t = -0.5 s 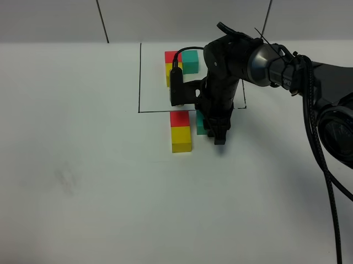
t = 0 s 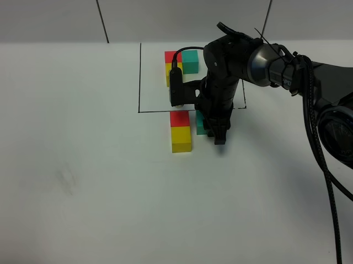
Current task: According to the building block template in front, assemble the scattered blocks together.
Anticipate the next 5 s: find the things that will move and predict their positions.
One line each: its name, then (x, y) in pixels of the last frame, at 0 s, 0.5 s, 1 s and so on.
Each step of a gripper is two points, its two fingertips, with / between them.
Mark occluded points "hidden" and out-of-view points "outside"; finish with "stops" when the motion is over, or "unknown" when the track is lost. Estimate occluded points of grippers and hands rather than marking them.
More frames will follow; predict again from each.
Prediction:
teal block: (205, 122) (201, 122) (198, 121) stops
black robot gripper: (211, 135)/(208, 117) (208, 135)/(205, 117) (204, 134)/(201, 116) (203, 134)/(200, 116) (203, 135)/(200, 116) (203, 135)/(200, 117) (208, 137)/(204, 115) (215, 141)/(210, 113) outside outside outside

